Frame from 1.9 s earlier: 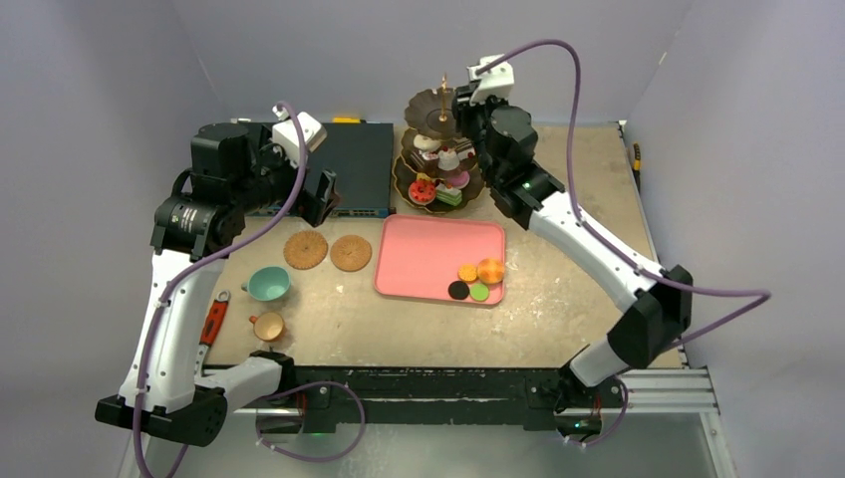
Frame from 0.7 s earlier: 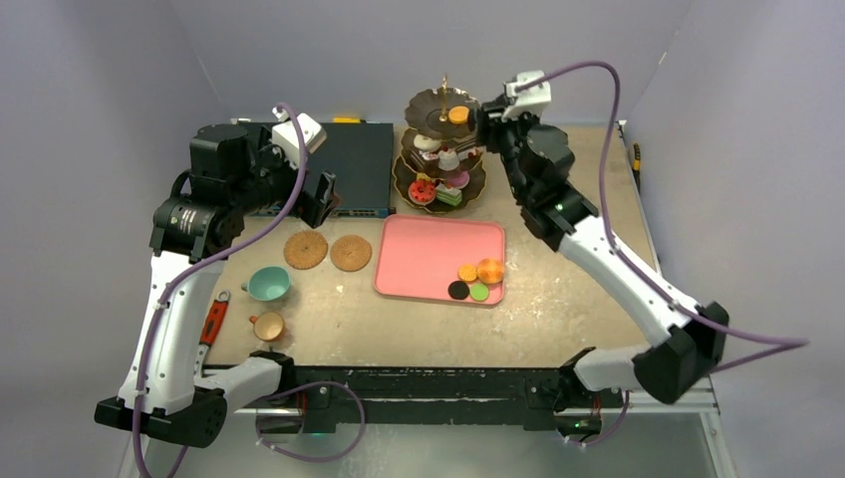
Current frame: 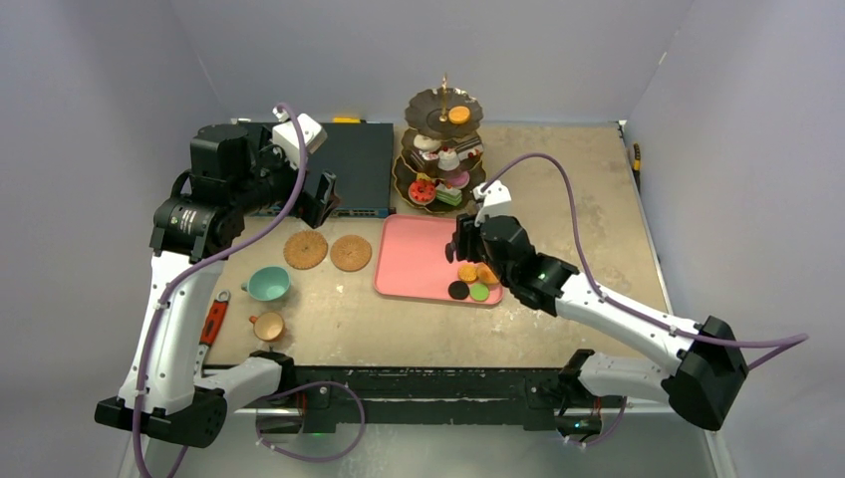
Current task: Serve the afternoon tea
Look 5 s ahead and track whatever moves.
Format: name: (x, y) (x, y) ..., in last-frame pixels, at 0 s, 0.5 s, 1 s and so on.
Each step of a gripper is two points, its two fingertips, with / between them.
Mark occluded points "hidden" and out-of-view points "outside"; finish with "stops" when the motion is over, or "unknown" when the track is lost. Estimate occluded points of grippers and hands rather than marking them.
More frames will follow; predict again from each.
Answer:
orange round cookie: (467, 273) (467, 273) (467, 273) (462, 274) (457, 275) hidden hidden hidden (424, 94) hidden hidden
black round cookie: (458, 289) (458, 289) (458, 289) (454, 289) (444, 289) stops
black-tipped tongs: (466, 231) (466, 238) (462, 240) (456, 242) (447, 243) (443, 245) (444, 247) (445, 242) (441, 140) (430, 93) (417, 97)
robot's left gripper: (305, 168)/(341, 198) (305, 168)/(341, 198) (305, 168)/(341, 198) (306, 168)/(342, 198) (312, 185)/(345, 214) (312, 184)/(345, 212) (310, 178)/(344, 208) stops
robot's right gripper: (455, 233)/(475, 228) (458, 240)/(478, 236) (456, 243)/(476, 239) (453, 246)/(472, 242) (437, 251)/(456, 246) (437, 247)/(458, 242) (439, 253)/(460, 247) (439, 246)/(456, 242) (437, 118)/(456, 114) (413, 91)/(431, 86) (412, 92)/(429, 88)

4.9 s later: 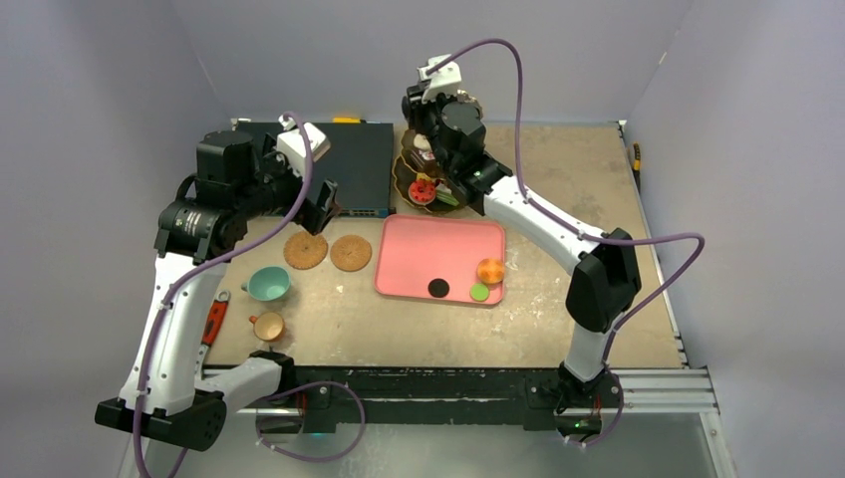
black round cookie: (438, 288) (438, 288) (438, 288) (438, 288) (438, 288) (438, 288) (438, 288) (438, 287) (439, 275) (447, 153) (445, 118)
black-tipped tongs: (417, 96) (418, 102) (431, 122) (436, 218) (441, 247) (437, 261) (439, 263) (441, 262) (444, 251) (466, 141) (459, 105)
robot's right gripper: (412, 92)/(429, 88) (409, 98)/(435, 91) (421, 122)/(446, 113) (427, 226)/(448, 216) (430, 252)/(449, 244) (426, 267)/(447, 258) (428, 270)/(449, 261) (433, 269)/(451, 262) (435, 261)/(449, 255) (459, 128)/(478, 124) (450, 104)/(468, 100)

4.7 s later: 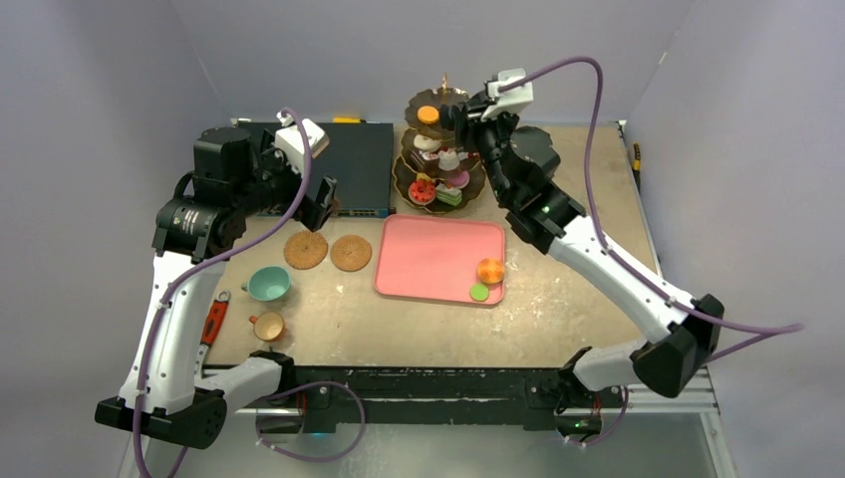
black-tipped tongs: (467, 107) (452, 103) (446, 102) (471, 153) (496, 206) (490, 233) (488, 240) stops
robot's right gripper: (458, 103)/(477, 100) (446, 103)/(463, 100) (439, 100)/(462, 94) (464, 109)/(491, 105) (487, 206)/(510, 204) (480, 243)/(502, 240) (485, 241)/(509, 241) (483, 242)/(496, 242) (480, 229)/(499, 229) (478, 242)/(505, 242) (478, 245)/(498, 245)

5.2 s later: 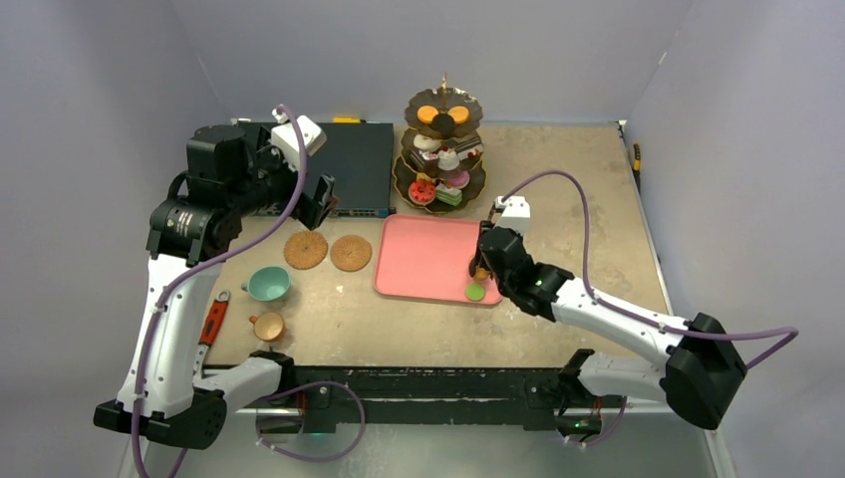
golden bun: (482, 269) (482, 142) hidden (450, 99) stops
black-tipped tongs: (485, 242) (498, 122) (485, 68) (465, 70) (486, 80) (515, 108) (482, 218) (474, 242) (465, 258) (458, 257) (457, 257)
robot's right gripper: (480, 240)/(496, 240) (505, 106)/(524, 108) (471, 68)/(488, 67) (454, 66)/(481, 63) (465, 69)/(490, 67) (508, 96)/(529, 96) (472, 213)/(485, 219) (464, 248)/(479, 261) (456, 242)/(478, 267) (411, 246)/(439, 256) (367, 246)/(387, 245)

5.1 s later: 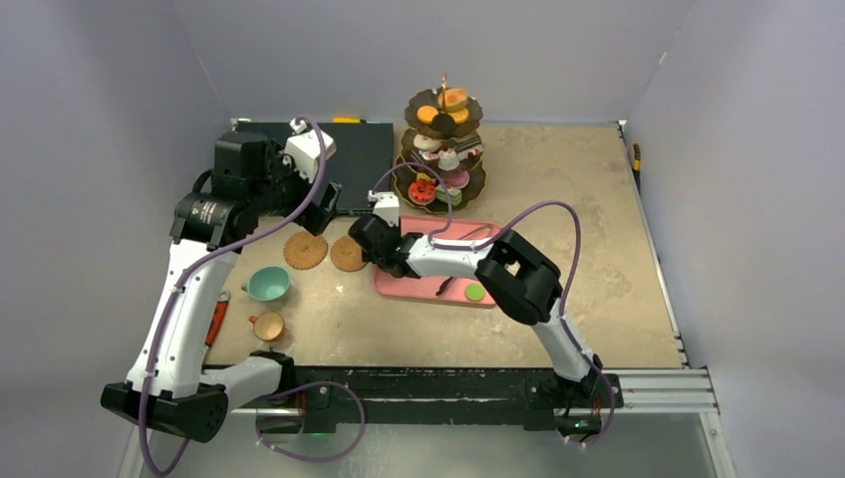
green round cookie: (475, 292) (515, 290) (553, 295) (577, 304) (577, 304) (577, 304) hidden hidden hidden hidden hidden
pink tray: (440, 260) (477, 260) (516, 264) (541, 271) stops
black-tipped tongs: (457, 257) (489, 257) (526, 262) (555, 269) stops
round woven coaster: (305, 250) (305, 250) (305, 250) (305, 250) (305, 250) (305, 250) (305, 250) (325, 254) (348, 260) (357, 265) (359, 267)
round woven coaster: (350, 252) (350, 252) (350, 252) (350, 252) (350, 252) hidden hidden hidden (429, 260) hidden (432, 251)
robot's left gripper: (302, 184)/(337, 212) (297, 207)/(332, 229) (293, 215)/(327, 235) (292, 212)/(325, 232) (279, 221)/(312, 236) (265, 237)/(291, 247) (280, 251)/(300, 258) (299, 244)/(316, 254) (333, 251)/(349, 263) (341, 260)/(355, 273) (294, 204)/(318, 223)
robot's right gripper: (371, 246)/(386, 244) (398, 249)/(399, 249) (466, 249)/(467, 249) (471, 250)/(487, 251) (357, 240)/(380, 230) (329, 262)/(342, 253) (366, 264)/(372, 261) (405, 270)/(411, 268) (416, 264)/(422, 262) (417, 253)/(424, 251) (366, 256)/(390, 245)

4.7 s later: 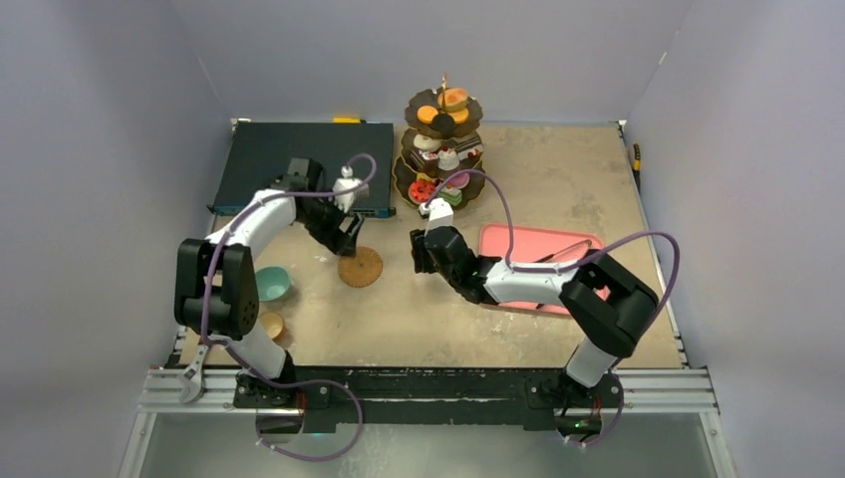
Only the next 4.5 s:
teal cup: (268, 284) (268, 284) (268, 284) (265, 290) (277, 284) (294, 275) (304, 267) (309, 262) stops
robot's left gripper: (335, 238)/(354, 255) (252, 227)/(277, 245) (232, 270)/(249, 287) (244, 282)/(257, 296) (271, 273)/(279, 283) (289, 264)/(295, 271) (295, 241)/(303, 247) (289, 245)/(312, 264) (244, 246)/(265, 268) (259, 287)/(271, 313)
robot's right gripper: (412, 252)/(429, 246) (323, 267)/(345, 251) (306, 287)/(325, 269) (316, 295)/(333, 279) (334, 293)/(350, 280) (350, 288)/(364, 278) (353, 285)/(366, 276) (358, 285)/(371, 276) (360, 271)/(373, 263) (355, 264)/(369, 256)

